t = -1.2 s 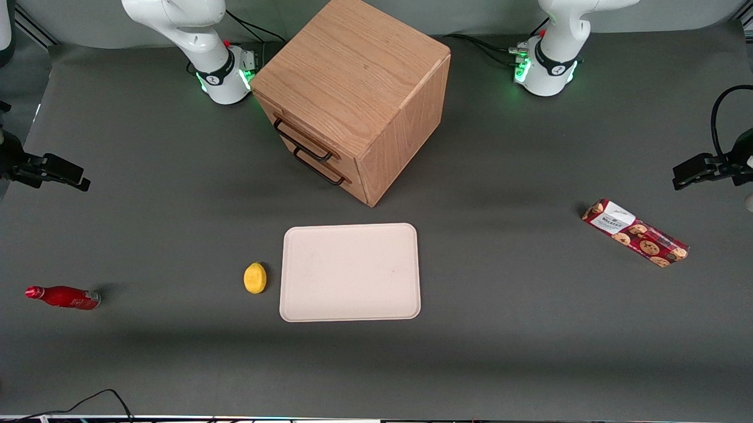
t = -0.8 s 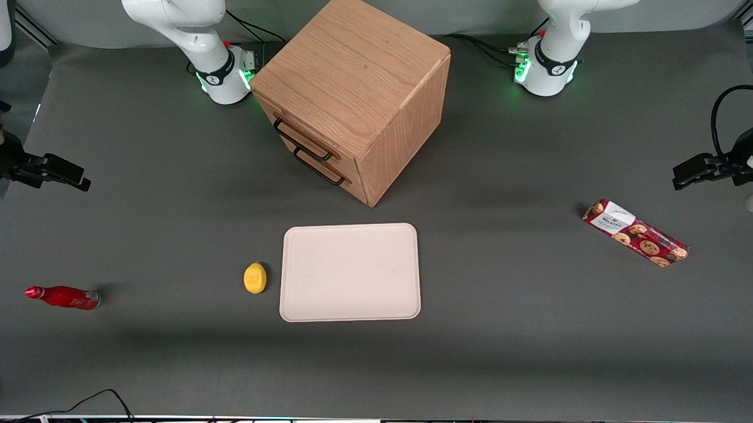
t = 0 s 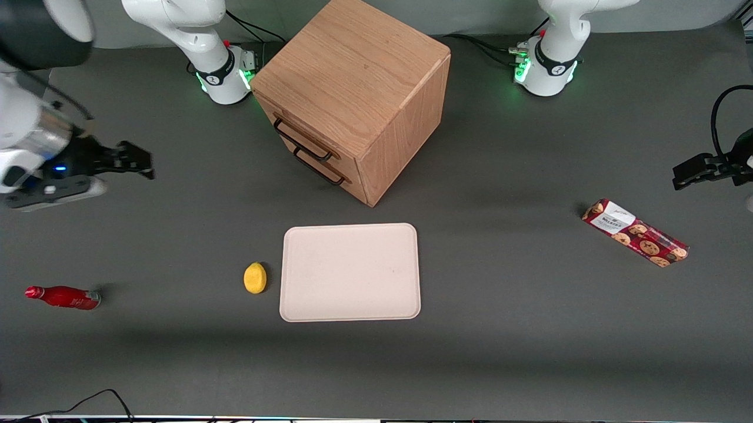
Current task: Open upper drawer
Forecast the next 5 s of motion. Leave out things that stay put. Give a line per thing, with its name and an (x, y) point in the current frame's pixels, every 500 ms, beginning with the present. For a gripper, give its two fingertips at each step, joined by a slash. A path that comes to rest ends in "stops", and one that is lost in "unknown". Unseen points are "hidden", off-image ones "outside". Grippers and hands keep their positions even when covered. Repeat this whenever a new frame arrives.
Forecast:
wooden upper drawer with black handle: (346, 93) (346, 93) (346, 93) (346, 93) (346, 93) (346, 93) (346, 93) (341, 98) (332, 106) (321, 120) (310, 133)
gripper: (107, 186)/(151, 176) (198, 184)/(235, 162) (255, 169)/(285, 142) (273, 166)/(298, 139) (280, 167)/(305, 141) (283, 170)/(306, 144) (285, 174)/(308, 148) (283, 178)/(307, 152) (270, 190)/(295, 165) (257, 203)/(284, 179) (244, 217)/(272, 193)

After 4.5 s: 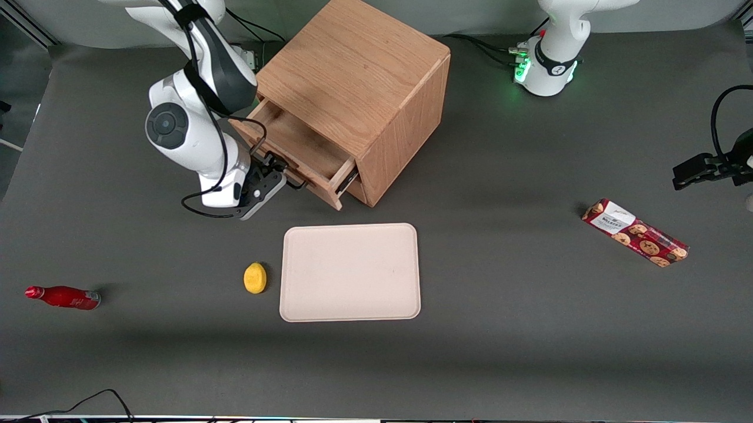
wooden upper drawer with black handle: (321, 120) (310, 133) (299, 145) (287, 158) (282, 165) (278, 169) stops
gripper: (258, 203)/(284, 178) (245, 216)/(272, 192) (233, 230)/(261, 206) (221, 242)/(250, 218) (216, 249)/(244, 225) (211, 254)/(240, 230) (209, 256)/(238, 232) (197, 251)/(227, 226) (173, 246)/(206, 220) (88, 215)/(133, 199) (60, 194)/(103, 195)

